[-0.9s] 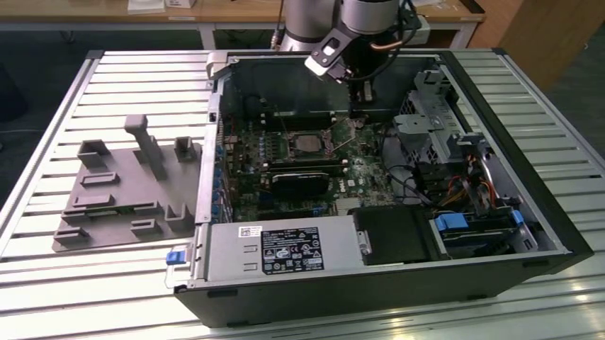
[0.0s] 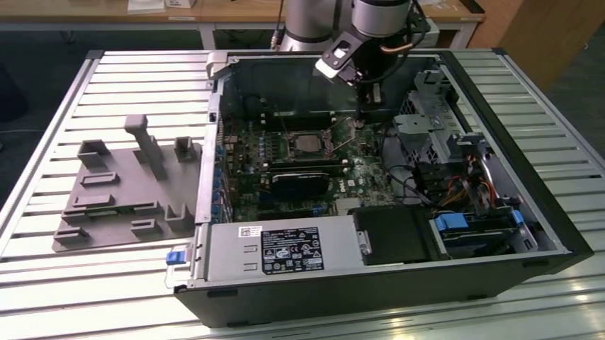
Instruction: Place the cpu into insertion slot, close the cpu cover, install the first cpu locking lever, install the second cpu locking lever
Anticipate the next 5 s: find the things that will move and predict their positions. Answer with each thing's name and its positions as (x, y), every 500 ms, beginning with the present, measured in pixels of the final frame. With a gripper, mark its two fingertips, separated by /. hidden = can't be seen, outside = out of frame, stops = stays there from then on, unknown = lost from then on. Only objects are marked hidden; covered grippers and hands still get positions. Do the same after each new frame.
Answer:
gripper: (360, 122)/(360, 122) (360, 124)/(360, 124) (361, 126)/(361, 125) (361, 127)/(361, 127) (362, 128)/(362, 128) (361, 130)/(361, 130) (361, 132)/(361, 132) (361, 132)/(361, 132) (358, 133)/(358, 133) (352, 134)/(352, 134) (351, 134)/(351, 134)

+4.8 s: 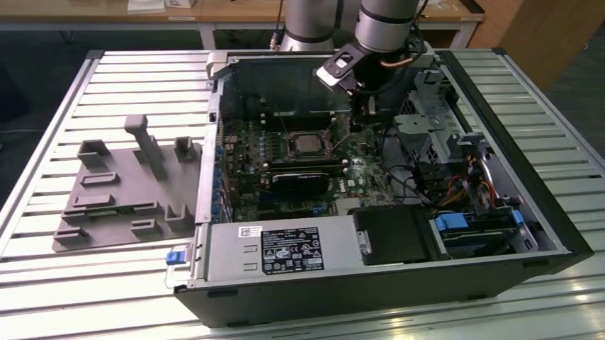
metal cpu locking lever: (341, 140) (340, 140) (339, 140) (335, 139) (331, 139) (329, 139) (327, 139) (325, 140) (324, 140) stops
gripper: (352, 134)/(351, 134) (351, 134)/(351, 134) (346, 134)/(346, 134) (340, 135)/(340, 134) (334, 135)/(334, 135) (332, 135)/(332, 135) (331, 135)/(331, 135) (327, 136)/(327, 135) (324, 137)/(324, 136) (320, 138)/(320, 138) (315, 139)/(315, 139)

